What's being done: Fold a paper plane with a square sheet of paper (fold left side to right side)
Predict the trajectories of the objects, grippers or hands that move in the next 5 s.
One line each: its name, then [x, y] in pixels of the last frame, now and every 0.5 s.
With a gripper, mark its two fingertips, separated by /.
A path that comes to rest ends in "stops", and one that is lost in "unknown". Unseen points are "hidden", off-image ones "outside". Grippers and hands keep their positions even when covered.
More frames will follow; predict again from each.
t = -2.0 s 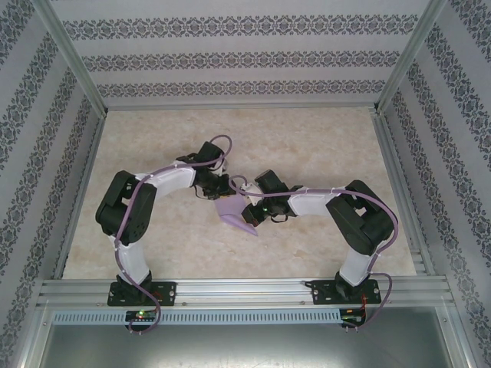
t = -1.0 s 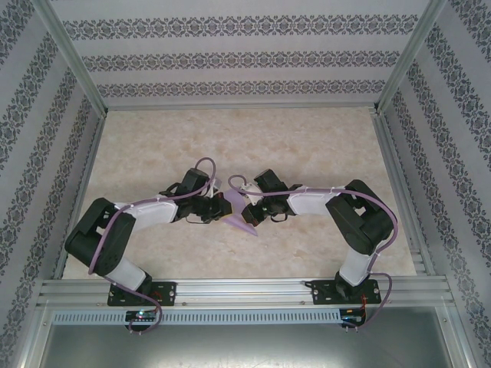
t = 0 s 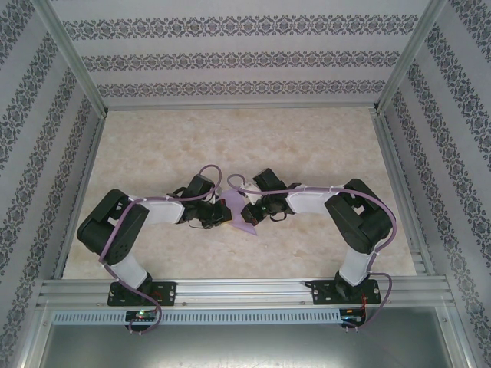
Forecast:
robot's left gripper: [231, 220]/[232, 220] [231, 220]/[232, 220] [231, 220]/[232, 220] [231, 220]/[232, 220] [231, 220]/[232, 220] [231, 220]/[232, 220] [231, 221]/[232, 221] [232, 221]/[232, 221] [231, 221]/[232, 221] [240, 215]/[240, 215] [245, 230]/[245, 230]
robot's right gripper: [244, 217]/[244, 217] [245, 201]/[250, 198] [239, 236]/[242, 235] [241, 231]/[243, 231] [244, 234]/[247, 233] [245, 234]/[248, 234] [252, 239]/[254, 239] [254, 232]/[254, 232] stops

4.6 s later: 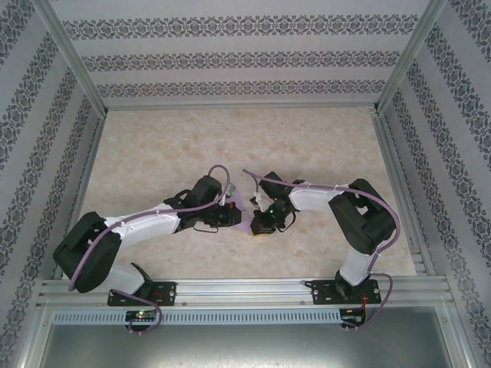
robot's left gripper: [242, 220]/[242, 220] [245, 231]/[246, 231] [245, 231]/[246, 231] [245, 230]/[246, 230] [236, 223]/[236, 223] [225, 221]/[225, 221] [212, 215]/[214, 215] [208, 217]/[219, 213] [213, 223]/[223, 216] stops
robot's right gripper: [254, 236]/[254, 236] [254, 236]/[254, 236] [254, 235]/[254, 235] [255, 235]/[255, 235] [255, 235]/[255, 235] [255, 235]/[255, 235] [255, 234]/[256, 234] [253, 211]/[261, 209] [242, 213]/[246, 212] stops

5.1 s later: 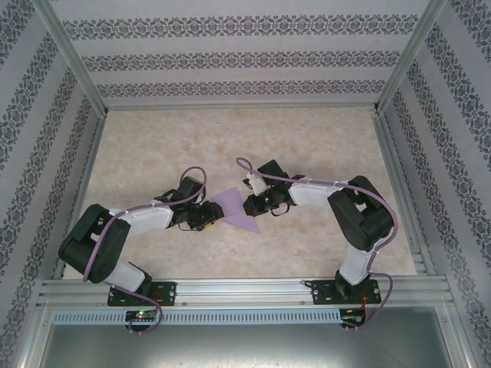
robot's left gripper: [214, 223]/[223, 217] [223, 218]/[232, 213] [222, 222]/[232, 216] [222, 221]/[232, 215] [225, 219]/[230, 217] [228, 211]/[229, 211] [229, 209]/[229, 209] [229, 209]/[229, 209] [230, 207]/[230, 206] [229, 207]/[230, 207] [221, 207]/[231, 201]
robot's right gripper: [245, 211]/[245, 211] [245, 211]/[245, 211] [245, 211]/[245, 211] [245, 211]/[245, 211] [246, 210]/[248, 210] [252, 205]/[258, 202] [245, 226]/[252, 220] [244, 223]/[248, 219] [243, 225]/[248, 219] [246, 221]/[247, 220] [249, 222]/[249, 222]

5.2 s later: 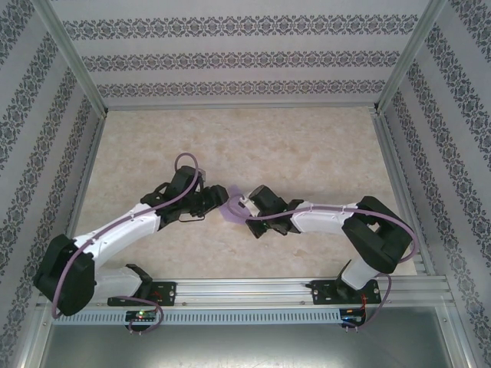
robot's left gripper: [215, 205]/[227, 198] [218, 220]/[227, 214] [225, 214]/[234, 209] [229, 211]/[238, 205] stops
robot's right gripper: [250, 222]/[250, 222] [249, 220]/[249, 220] [246, 221]/[246, 221] [246, 219]/[246, 219] [247, 220]/[247, 220] [246, 213]/[250, 213] [245, 212]/[247, 212] [247, 212]/[247, 212] stops

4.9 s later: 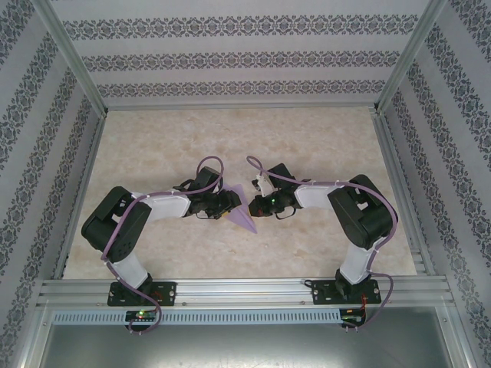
robot's left gripper: [230, 211]/[239, 205] [230, 211]/[239, 205] [235, 199]/[240, 197] [241, 203]/[243, 202] [239, 206]/[241, 205] stops
robot's right gripper: [250, 213]/[250, 213] [250, 213]/[250, 213] [249, 213]/[249, 213] [249, 213]/[249, 213] [249, 213]/[249, 213] [247, 204]/[249, 204] [245, 225]/[247, 225] [247, 226]/[249, 226] [247, 227]/[249, 227] [248, 230]/[250, 230] [250, 232]/[252, 232]

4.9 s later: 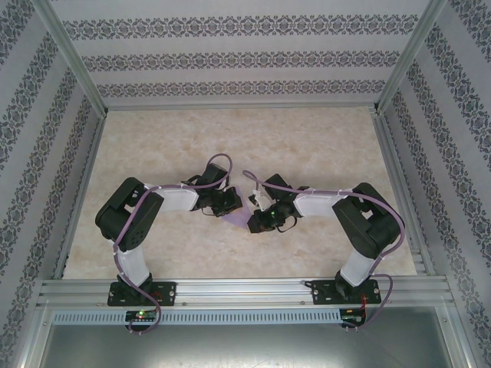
robot's left gripper: [240, 207]/[241, 207] [240, 207]/[241, 207] [240, 207]/[241, 207] [239, 207]/[241, 206] [242, 207]/[242, 207] [247, 214]/[247, 213] [246, 215]/[246, 214] [240, 209]/[241, 209] [230, 199]/[230, 199] [224, 191]/[224, 190] [211, 180]/[212, 180]

